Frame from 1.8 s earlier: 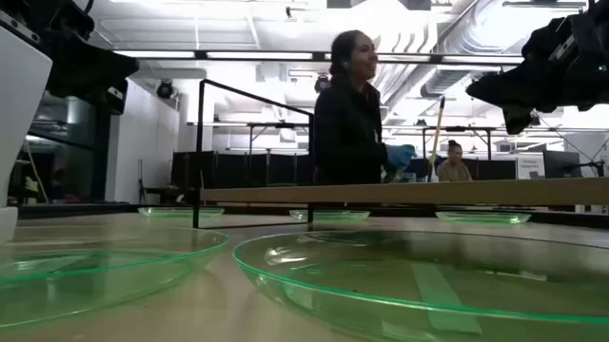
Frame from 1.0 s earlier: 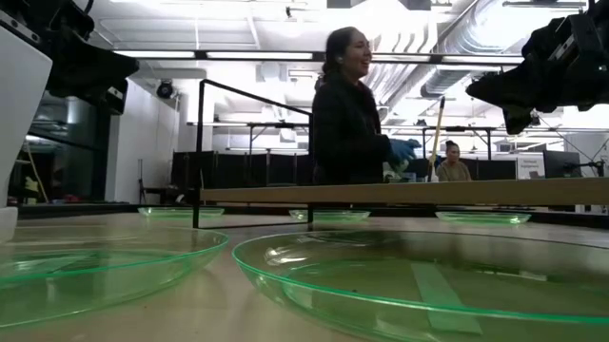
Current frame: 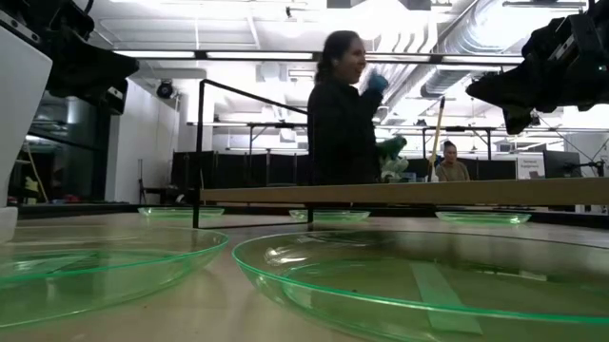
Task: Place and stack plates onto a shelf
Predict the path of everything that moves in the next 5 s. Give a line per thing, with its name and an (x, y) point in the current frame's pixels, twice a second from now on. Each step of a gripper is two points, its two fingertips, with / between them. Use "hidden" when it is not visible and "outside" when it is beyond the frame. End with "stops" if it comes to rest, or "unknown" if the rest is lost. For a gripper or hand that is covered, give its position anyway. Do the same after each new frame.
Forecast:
green transparent plate: (483, 218) (483, 218) (483, 218) (483, 218) (483, 218) (483, 218) (483, 218) (483, 218) (475, 184) (460, 127) (445, 70)
robot's right gripper: (470, 91)/(470, 91) (470, 91)/(470, 91) (470, 91)/(470, 91) (467, 69)/(467, 69) (443, 39)/(444, 41) (484, 172)/(505, 179) (499, 205)/(517, 215) (510, 214)/(528, 224) (516, 216)/(516, 216) (451, 133)/(451, 133) (459, 79)/(459, 79)

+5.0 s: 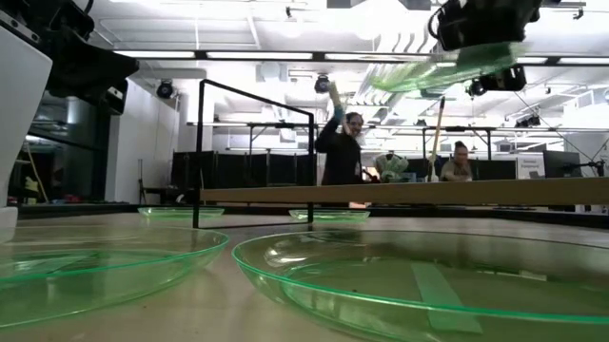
green transparent plate: (445, 70) (479, 114) (512, 158) (520, 167) stops
robot's left gripper: (136, 65)/(136, 65) (136, 65)/(136, 65) (136, 65)/(136, 65) (136, 65)/(136, 65) (136, 65)/(136, 65) (136, 65)/(136, 65) (153, 18)/(153, 17) (173, 99)/(182, 91) (119, 185)/(142, 178) (127, 206)/(150, 200) (134, 219)/(155, 213)
robot's right gripper: (459, 79)/(459, 79) (494, 141)/(494, 141) (508, 167)/(508, 167) (509, 164)/(510, 168) (488, 133)/(491, 141) (386, 73)/(394, 89) (377, 41)/(383, 59) (382, 56)/(388, 71) (393, 78)/(401, 91) stops

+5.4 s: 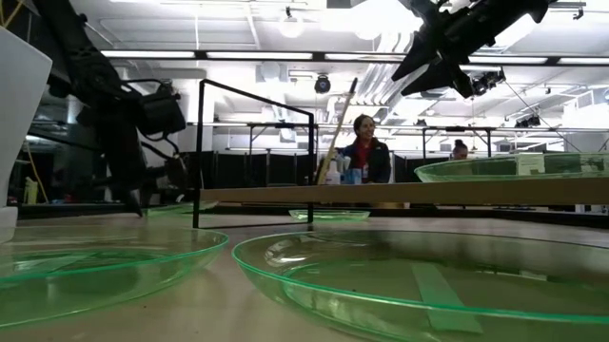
green transparent plate: (182, 208) (207, 162) (276, 36) (333, 13) (384, 76) (356, 130) (335, 164) (337, 178) (342, 179) stops
wooden shelf with black frame: (409, 188) (409, 188) (409, 188) (409, 188) (409, 188) (409, 188) (409, 188) (414, 188) (423, 189) stops
robot's left gripper: (142, 218)/(143, 218) (171, 152)/(171, 152) (244, 35)/(244, 35) outside (325, 85)/(325, 85) (286, 134)/(286, 134) (273, 151)/(273, 151) (265, 161)/(277, 160) (289, 117)/(311, 107) (290, 9)/outside (271, 35)/(274, 14)
robot's right gripper: (394, 80)/(402, 92) (392, 78)/(400, 90) (389, 73)/(397, 86) (391, 78)/(399, 89) (396, 87)/(405, 97) (399, 90)/(407, 100) (399, 90)/(407, 100) (399, 90)/(407, 100) (397, 87)/(405, 98) (390, 75)/(398, 89) (377, 105)/(387, 118)

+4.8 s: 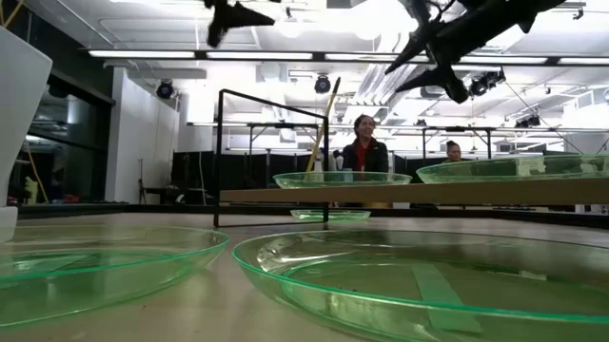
green transparent plate: (329, 216) (329, 216) (329, 216) (329, 216) (333, 210) (337, 216) (337, 216) (351, 216) stops
robot's left gripper: (274, 21)/(280, 2) (267, 46)/(270, 28) stops
robot's right gripper: (386, 75)/(394, 90) (377, 172)/(390, 180) (359, 201)/(372, 209) (359, 214)/(371, 222) (370, 218)/(370, 218) (397, 164)/(397, 164) (367, 194)/(373, 199) (362, 196)/(376, 205) (376, 198)/(391, 204) (371, 210)/(385, 216) (385, 227)/(388, 228)

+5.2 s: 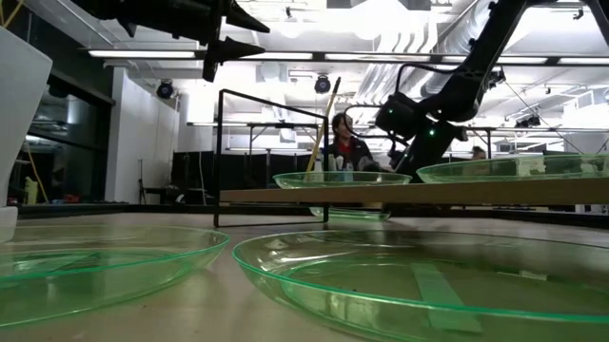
green transparent plate: (349, 213) (368, 208) (368, 217) (368, 217) (368, 217) (368, 217) (368, 217) (368, 216) (367, 215) (387, 210) (394, 215)
robot's right gripper: (389, 226)/(389, 226) (396, 196)/(396, 196) (424, 189)/(424, 189) (414, 178)/(414, 178) (412, 175)/(412, 175) (413, 175)/(413, 175) (408, 181)/(419, 191) (386, 204)/(403, 214) (394, 222)/(402, 225) (419, 196)/(419, 196) (437, 173)/(437, 173)

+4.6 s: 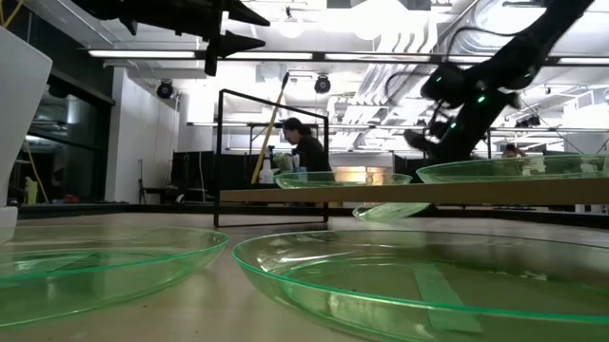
green transparent plate: (392, 209) (395, 217) (395, 217) (395, 217) (377, 194) (361, 161) (367, 130) (373, 125) (359, 143) (344, 161) (341, 173)
robot's right gripper: (424, 188)/(424, 188) (439, 176)/(439, 176) (419, 190)/(434, 200) (408, 214)/(425, 224) (409, 212)/(409, 212) (396, 168)/(396, 168) (402, 132)/(402, 132) (401, 124)/(401, 124) (378, 128)/(378, 128) (370, 147)/(370, 147) (364, 139)/(375, 151)

